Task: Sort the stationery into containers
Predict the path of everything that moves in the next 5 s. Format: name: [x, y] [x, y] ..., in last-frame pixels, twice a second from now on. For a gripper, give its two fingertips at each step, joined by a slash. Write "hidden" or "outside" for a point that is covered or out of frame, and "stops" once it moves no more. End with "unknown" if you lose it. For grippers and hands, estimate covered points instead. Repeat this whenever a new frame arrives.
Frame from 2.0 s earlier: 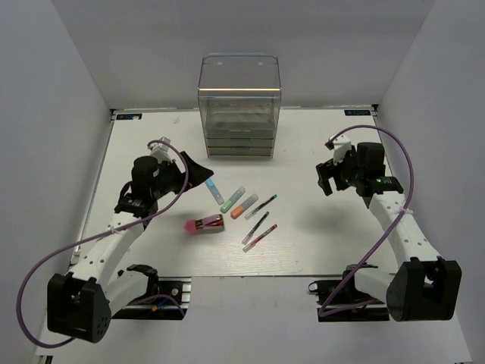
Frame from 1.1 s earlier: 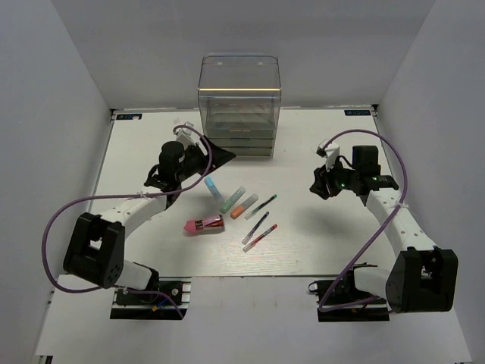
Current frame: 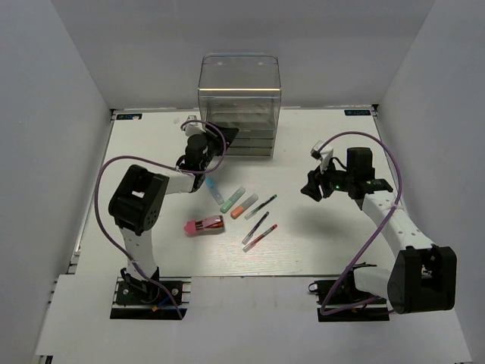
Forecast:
pink-capped pencil tube: [205, 224] [205, 224] [205, 224] [205, 224] [205, 224] [204, 224] [203, 224] [203, 225] [208, 225] [231, 202] [252, 158]
robot's left gripper: [231, 136]/[237, 129] [235, 128]/[236, 127] [233, 130]/[234, 129] [233, 127]/[233, 127] [233, 126]/[234, 125] [237, 122]/[237, 122] [236, 119]/[236, 119] stops
robot's right gripper: [301, 190]/[309, 181] [300, 191]/[308, 181] [299, 192]/[307, 182] [292, 197]/[297, 184] [263, 221]/[259, 202] [239, 229]/[232, 211] [221, 226]/[217, 207] [217, 232]/[212, 214] [219, 229]/[216, 216] [241, 210]/[241, 195] [265, 170]/[269, 156]

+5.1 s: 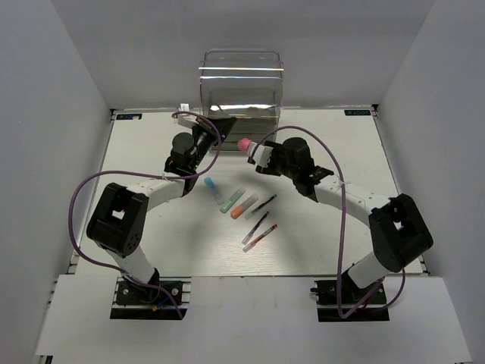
pink-capped pencil tube: [256, 149] [250, 123] [253, 115] [255, 115] [255, 114] [256, 110] [258, 109] [254, 108] [250, 105] [249, 104] [248, 112]
robot's left gripper: [234, 117]/[234, 117] [234, 117]/[234, 117] [234, 117]/[234, 117] [232, 111]/[232, 111] [232, 116]/[232, 116] [223, 145]/[223, 145] [224, 144]/[226, 141] [229, 127]/[232, 123] [228, 126]/[232, 121] [227, 154]/[231, 148] [236, 144]/[239, 139]
robot's right gripper: [266, 160]/[271, 147] [260, 132]/[264, 119] [266, 124]/[267, 111] [269, 122]/[268, 110] [269, 122]/[267, 110] [269, 118]/[267, 106] [272, 114]/[268, 103] [273, 113]/[268, 101] [274, 127]/[270, 112] [277, 168]/[279, 156] [278, 177]/[286, 165]

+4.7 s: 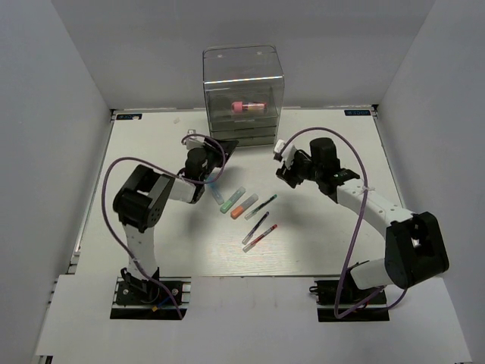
pink-capped pencil tube: [249, 107] [247, 115] [248, 112] [248, 111] [246, 112] [243, 116] stops
robot's left gripper: [234, 147]/[237, 141] [237, 139]/[239, 134] [238, 134]/[240, 130] [239, 129]/[239, 128] [235, 139]/[235, 139] [234, 150]/[236, 147] [228, 167]/[234, 159] [203, 202]/[215, 187] [193, 216]/[205, 199] [196, 206]/[209, 188] [208, 194]/[222, 177]
robot's right gripper: [278, 175]/[284, 162] [279, 180]/[287, 168] [281, 184]/[288, 173] [282, 186]/[288, 175] [280, 191]/[289, 175] [279, 202]/[283, 184] [274, 200]/[273, 186] [254, 196]/[249, 184] [254, 207]/[247, 199] [248, 202]/[244, 197] [258, 211]/[256, 207]

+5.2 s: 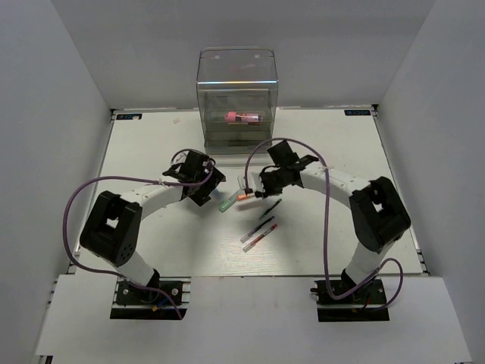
blue highlighter: [214, 190] [214, 190] [214, 190] [214, 190] [218, 189] [234, 167] [238, 141] [235, 138] hidden [234, 120] [234, 120]
orange highlighter: [253, 194] hidden [249, 143] stops
robot's left gripper: [210, 197]/[223, 181] [210, 196]/[223, 183] [208, 191]/[222, 179] [208, 188]/[219, 181] [210, 196]/[215, 193] [232, 161]/[236, 157] [230, 138]/[232, 133] [226, 137]/[226, 132] [225, 142]/[227, 128] [212, 148]/[212, 146] [183, 204]/[191, 190]
robot's right gripper: [260, 194]/[258, 189] [256, 131]/[257, 125] [256, 140]/[256, 131] [259, 145]/[261, 135] [264, 171]/[268, 148] [271, 193]/[274, 170] [274, 191]/[277, 172] [275, 185]/[276, 177] [273, 193]/[275, 176] [263, 197]/[258, 186] [248, 205]/[237, 194]

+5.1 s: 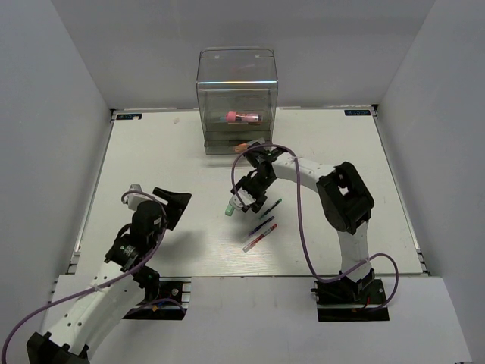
blue highlighter: [234, 120] [234, 120] [234, 120] [234, 120] [234, 120] [234, 120] hidden [234, 120] hidden [235, 115] [237, 105]
green highlighter: [234, 200] [234, 200] [236, 203] [239, 206] [241, 200] [236, 163] [230, 133] [232, 137] hidden hidden hidden
orange highlighter: [250, 145] [250, 145] hidden hidden [250, 145] [250, 145] [250, 145] hidden [250, 142] [249, 137] [248, 131]
robot's left gripper: [181, 208]/[189, 194] [181, 216]/[190, 202] [181, 216]/[190, 202] [180, 217]/[190, 203] [184, 216]/[193, 203] [192, 213]/[201, 200] [196, 209]/[205, 197] [213, 189]/[219, 182] [235, 161]/[235, 161] [240, 144]/[241, 143] [241, 137]/[242, 136]
robot's right gripper: [248, 207]/[236, 196] [246, 203]/[234, 192] [243, 196]/[232, 190] [248, 202]/[244, 200] [253, 204]/[250, 200] [248, 163]/[247, 157] [240, 137]/[239, 132] [244, 144]/[244, 134] [265, 145]/[265, 145] [282, 163]/[282, 163] [289, 170]/[292, 166]

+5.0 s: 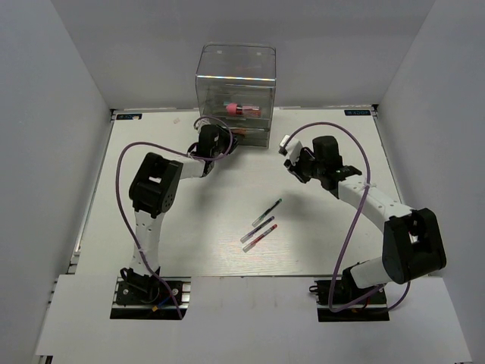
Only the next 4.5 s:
green pen: [267, 212] [267, 212] [267, 212] [267, 212] [267, 212] [267, 212] [267, 212] [267, 212] [266, 206] [250, 156]
robot's left gripper: [241, 137]/[242, 136] [240, 144]/[242, 139] [236, 146]/[238, 142] [236, 139]/[238, 136] [236, 137]/[236, 137] [235, 154]/[235, 154] [232, 162]/[237, 155] [212, 182]/[221, 176] [211, 222]/[217, 213] [219, 192]/[222, 192]
robot's right gripper: [289, 170]/[292, 166] [285, 181]/[297, 162] [286, 179]/[295, 165] [288, 180]/[297, 167] [288, 181]/[297, 167] [283, 194]/[288, 173] [281, 198]/[278, 186] [280, 213]/[273, 202] [274, 208]/[274, 208] [259, 153]/[259, 153]

